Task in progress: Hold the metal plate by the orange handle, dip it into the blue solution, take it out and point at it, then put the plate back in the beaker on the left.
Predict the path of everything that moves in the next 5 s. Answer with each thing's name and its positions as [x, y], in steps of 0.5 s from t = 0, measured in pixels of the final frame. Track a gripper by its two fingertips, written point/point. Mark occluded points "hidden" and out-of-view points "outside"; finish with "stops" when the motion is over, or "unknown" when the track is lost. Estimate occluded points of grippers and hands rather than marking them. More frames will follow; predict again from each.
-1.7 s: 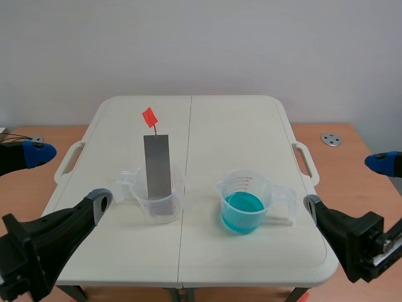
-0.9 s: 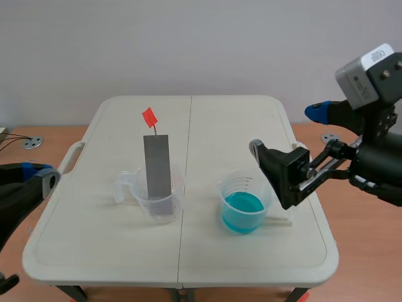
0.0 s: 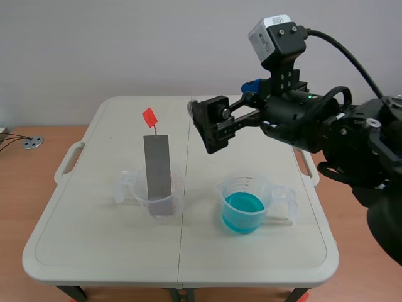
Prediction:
metal plate with orange handle: [158, 169] [158, 169] [158, 169] [158, 169] [157, 169] [154, 168] [147, 164] [141, 158] [136, 152] [133, 138] [174, 113]
robot's right gripper: [195, 106]/[243, 91] [161, 114]/[205, 108] [137, 102]/[182, 99] [121, 109]/[165, 109] [109, 113]/[152, 114] [124, 112]/[140, 113] [129, 110]/[130, 110] [113, 115]/[114, 115] [109, 93]/[110, 93] [107, 70]/[108, 70] [133, 9]/[135, 8]

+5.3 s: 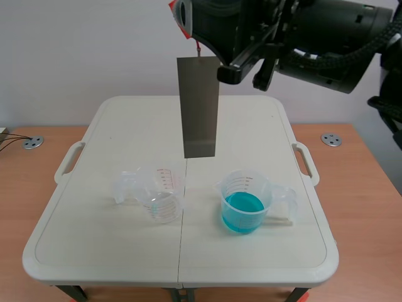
metal plate with orange handle: [198, 98] [253, 102] [261, 108] [261, 109] [259, 110] [259, 110] [259, 110] [259, 119] [259, 127] [251, 145] [245, 169]
robot's left gripper: outside outside [66, 202]/[66, 202] [160, 188]/[160, 188] [190, 178]/[190, 178] [189, 168]/[189, 168] [194, 168]/[194, 168] [157, 157]/[157, 157] outside outside outside
robot's right gripper: [183, 8]/[184, 8] [256, 15]/[257, 15] [260, 29]/[261, 28] [260, 29]/[261, 28] [260, 29]/[261, 28] [260, 29]/[261, 28] [260, 29]/[261, 28] [260, 29]/[261, 28] [262, 41]/[263, 40] [251, 78]/[252, 78] [238, 115]/[239, 115]

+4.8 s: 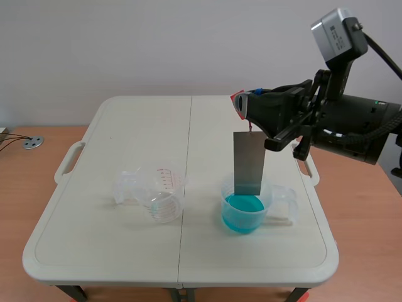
metal plate with orange handle: [248, 158] [241, 185] [241, 185] [240, 185] [239, 184] [240, 176] [240, 164] [242, 134] [244, 110] [244, 105] [244, 106]
robot's left gripper: outside outside outside outside outside outside outside outside outside [89, 183]/[89, 183] [172, 161]/[172, 161]
robot's right gripper: [240, 101]/[241, 100] [233, 142]/[234, 142] [232, 145]/[233, 145] [232, 145]/[233, 145] [232, 145]/[233, 145] [232, 144]/[233, 144] [237, 103]/[238, 103] [241, 55]/[242, 55] [237, 20]/[239, 19] stops

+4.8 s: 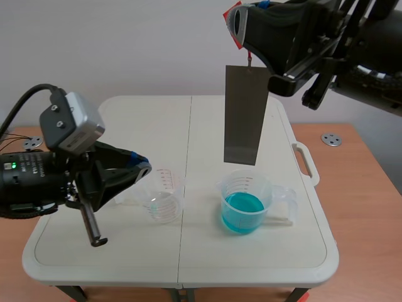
metal plate with orange handle: [244, 106] [243, 107] [243, 107] [243, 108] [224, 86] [206, 64] [182, 65] [150, 100] [136, 129] [139, 148] [148, 159]
robot's left gripper: [147, 165]/[147, 165] [184, 150]/[184, 150] [192, 157]/[192, 157] [133, 133]/[133, 133] outside outside outside outside outside stops
robot's right gripper: [237, 17]/[238, 17] [237, 19]/[238, 18] [236, 21]/[238, 20] [236, 21]/[238, 20] [236, 12]/[237, 11] outside outside outside [101, 65]/[102, 65] [110, 94]/[111, 93] [127, 108]/[128, 107]

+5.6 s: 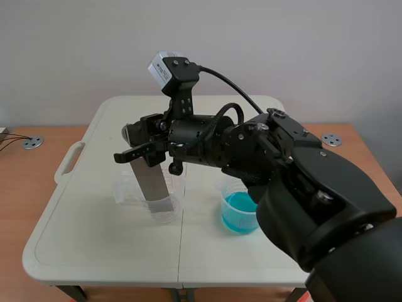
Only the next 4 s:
metal plate with orange handle: [150, 177] [152, 179] [155, 176] [160, 172] stops
robot's left gripper: outside outside outside outside outside outside outside/[29, 172] [43, 120]/[97, 160] [45, 122]/[99, 162]
robot's right gripper: [128, 131]/[129, 131] [129, 134]/[130, 133] [122, 137]/[148, 131] [139, 121]/[186, 113] [209, 105]/[253, 94] [266, 136]/[314, 115] [280, 172]/[332, 145] [269, 192]/[327, 157] [269, 195]/[327, 160]

